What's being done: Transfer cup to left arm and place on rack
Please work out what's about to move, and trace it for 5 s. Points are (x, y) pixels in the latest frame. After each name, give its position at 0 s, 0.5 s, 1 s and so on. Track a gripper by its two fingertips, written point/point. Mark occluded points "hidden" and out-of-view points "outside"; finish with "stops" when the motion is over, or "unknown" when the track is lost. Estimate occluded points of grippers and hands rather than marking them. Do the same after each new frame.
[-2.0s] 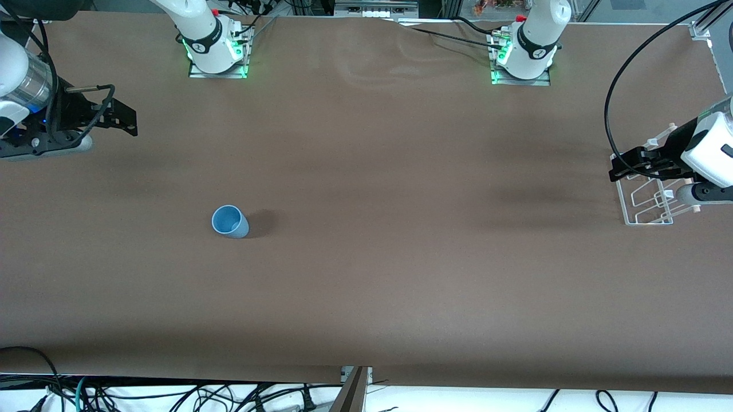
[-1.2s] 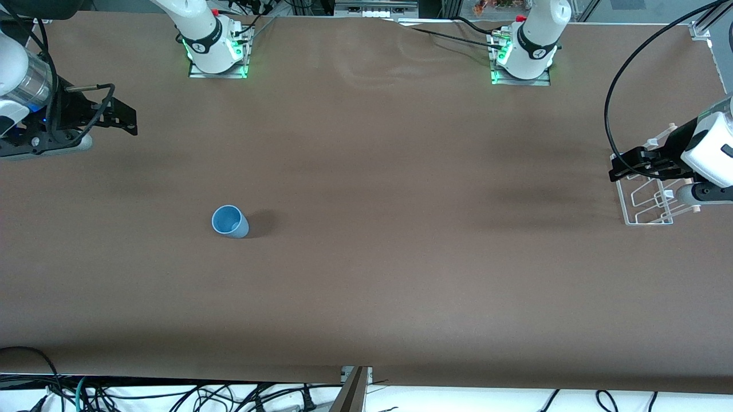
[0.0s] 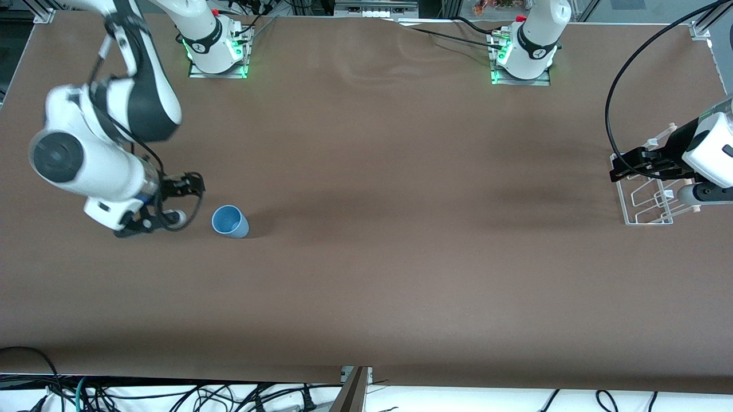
blue plastic cup: (230, 222) (230, 222) (231, 222) (233, 221) (247, 215) (290, 194) (370, 165) (414, 152) (426, 152) stops
robot's left gripper: (613, 176)/(658, 175) (614, 177)/(658, 176) (582, 180)/(624, 186) (554, 172)/(589, 196) (528, 175)/(555, 208) (510, 174)/(525, 213) (492, 178)/(501, 218) (460, 165)/(464, 206) (457, 153)/(460, 194) (447, 122)/(451, 164) (429, 141)/(437, 180)
robot's right gripper: (160, 200)/(197, 191) (183, 215)/(216, 207) (186, 219)/(217, 211) (202, 224)/(218, 220) (220, 219)/(222, 219) (269, 191)/(270, 191) (355, 155)/(356, 156) (402, 136)/(403, 138) (413, 136)/(415, 137) stops

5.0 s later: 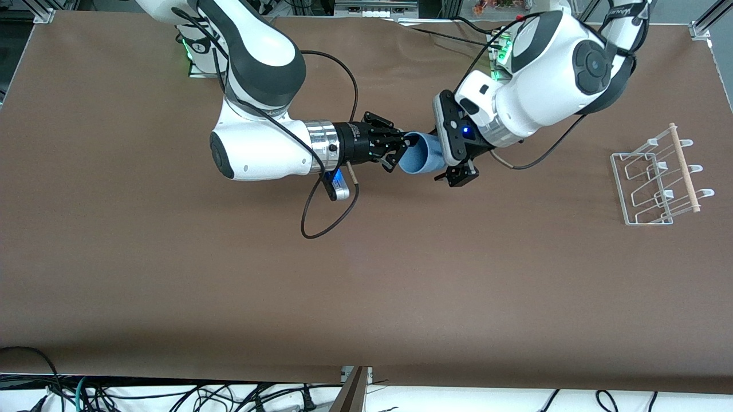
blue plastic cup: (427, 152) (423, 157) (420, 157) (419, 158) (456, 167) (544, 180) hidden hidden hidden hidden (714, 197)
robot's left gripper: (430, 139)/(437, 178) (425, 150)/(431, 177) (424, 149)/(430, 177) (422, 149)/(428, 175) (457, 155)/(463, 181) (552, 163)/(561, 188) (641, 168)/(651, 191) (715, 173)/(728, 197) outside outside (727, 188)/(732, 212)
robot's right gripper: (415, 137)/(415, 139) (412, 140)/(413, 142) (412, 140)/(413, 142) (400, 137)/(412, 159) (345, 140)/(363, 177) (245, 121)/(267, 151) (200, 132)/(232, 149) (151, 128)/(193, 133) (97, 136)/(139, 134) (83, 131)/(128, 130) (85, 134)/(132, 132)

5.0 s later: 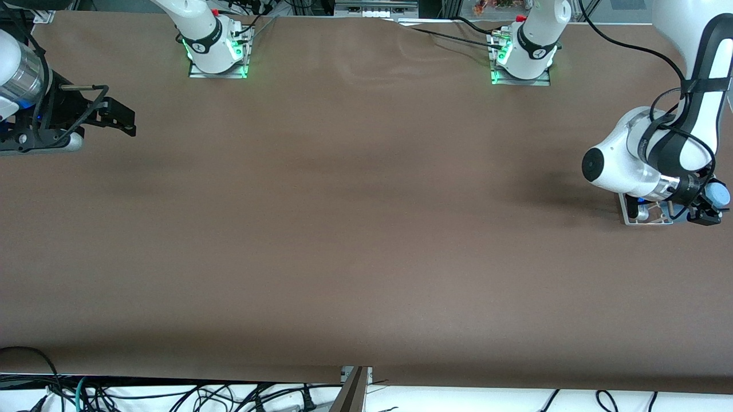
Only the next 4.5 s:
blue plastic cup: (714, 197) (709, 191) (702, 189) (697, 191) (687, 195) (659, 202) hidden hidden (650, 201) (652, 199)
robot's left gripper: (727, 188)/(731, 211) (720, 182)/(724, 205) (715, 182)/(718, 204) (711, 184)/(713, 206) (703, 187)/(704, 209) (703, 183)/(705, 216) (681, 179)/(705, 209) (658, 191)/(700, 215) (646, 171)/(696, 182) (631, 156)/(677, 156)
robot's right gripper: (85, 134)/(132, 132) (108, 142)/(155, 136) (122, 141)/(170, 134) (120, 141)/(168, 134) (120, 141)/(168, 134) (120, 141)/(167, 135) (119, 141)/(167, 135) (119, 142)/(166, 135) (117, 142)/(165, 135) (100, 150)/(146, 147)

